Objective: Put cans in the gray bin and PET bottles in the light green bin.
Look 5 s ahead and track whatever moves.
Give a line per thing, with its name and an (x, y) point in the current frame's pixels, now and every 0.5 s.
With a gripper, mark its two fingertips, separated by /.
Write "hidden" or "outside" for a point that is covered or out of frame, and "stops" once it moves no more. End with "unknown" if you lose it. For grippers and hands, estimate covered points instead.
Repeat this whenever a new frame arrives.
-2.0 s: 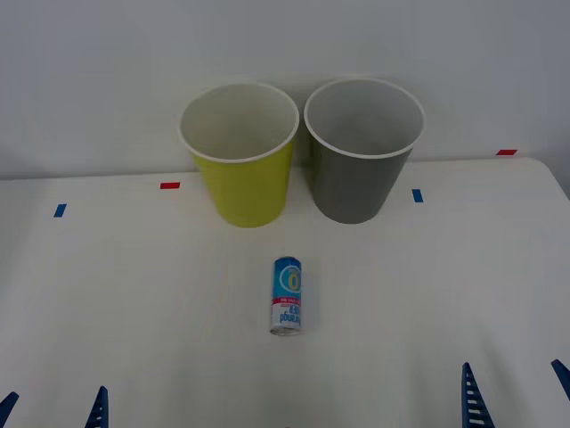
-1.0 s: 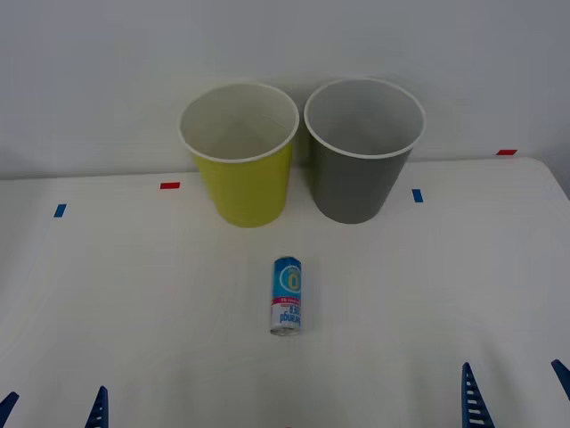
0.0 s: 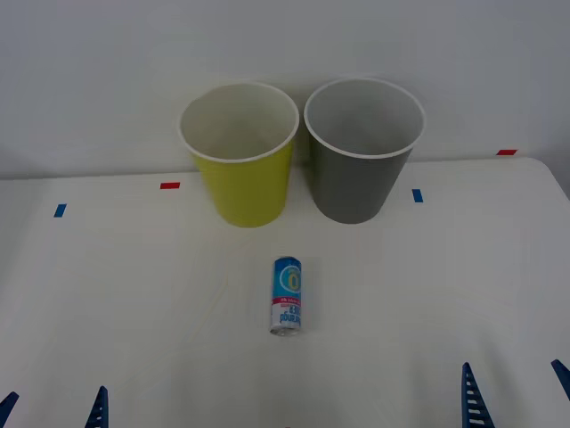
robot's right gripper: (471, 369)/(553, 366) (468, 375)/(548, 372) (459, 379)/(537, 375) (438, 356)/(510, 340) (394, 332)/(454, 304) (385, 313)/(441, 286) (373, 301)/(427, 279) (367, 287)/(420, 276) (351, 276)/(404, 271) (324, 277)/(378, 277) (328, 284)/(387, 279)

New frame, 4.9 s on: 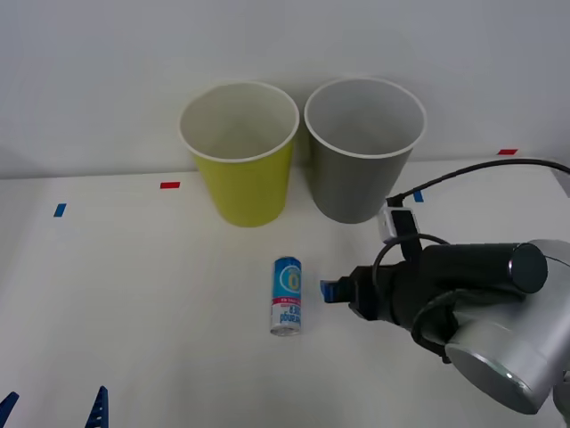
robot's right gripper: (325, 284)/(382, 279) (315, 279)/(372, 278) (293, 270)/(350, 275) (285, 268)/(342, 272) (279, 276)/(334, 279) (270, 272)/(324, 278) (266, 277)/(320, 282) (263, 279)/(316, 283) (260, 280)/(312, 284) (260, 278)/(312, 283) (271, 280)/(299, 282)

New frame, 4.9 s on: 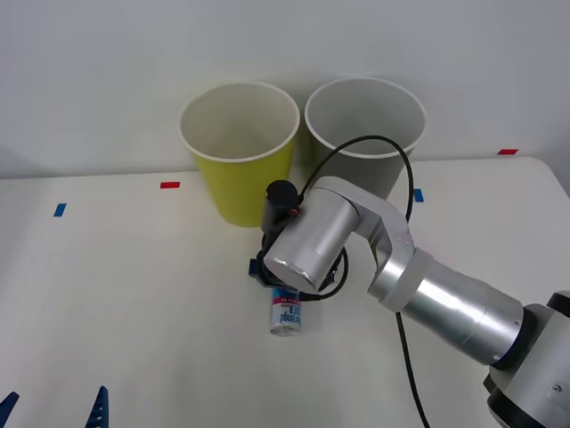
blue and white drink can: (286, 296) (285, 297) (288, 290) (300, 275) (332, 251) (357, 203) (378, 152) (389, 91) (404, 43) (411, 31) (405, 33)
robot's right gripper: (268, 280)/(302, 283) (283, 282)/(284, 282) (279, 274)/(279, 274) (290, 256)/(291, 256) (319, 228)/(320, 228) (348, 185)/(349, 184) (369, 123)/(370, 122) (376, 54)/(377, 54) outside outside (401, 4)/(402, 4)

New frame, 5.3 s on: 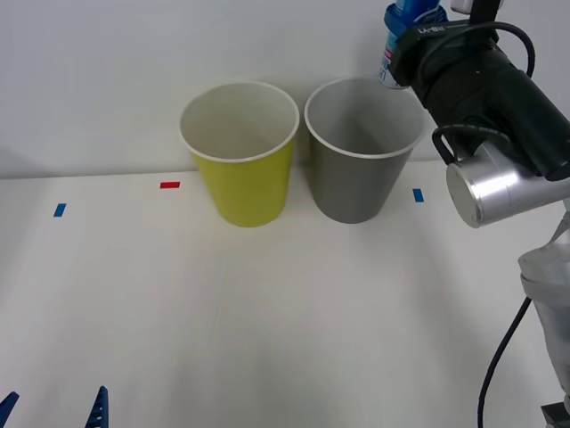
blue and white drink can: (407, 36) (405, 34) (391, 42) (354, 162) hidden hidden hidden hidden hidden hidden hidden
robot's right gripper: (405, 2)/(406, 2) (400, 1)/(401, 1) (384, 11)/(388, 10) (349, 13)/(410, 4) (351, 11)/(420, 0) (403, 24)/(480, 20) (441, 92)/(520, 91) (443, 151)/(516, 152) (435, 183)/(506, 185) (442, 238)/(513, 236) (448, 307)/(527, 299)

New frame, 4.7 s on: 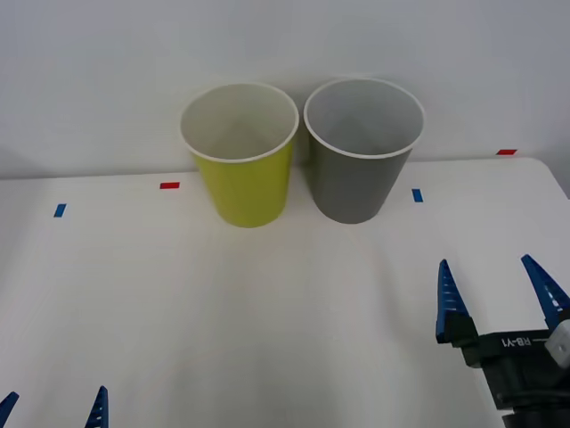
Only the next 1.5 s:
robot's right gripper: (446, 261)/(521, 257) (448, 325)/(527, 317) (448, 358)/(526, 350) (448, 360)/(526, 352)

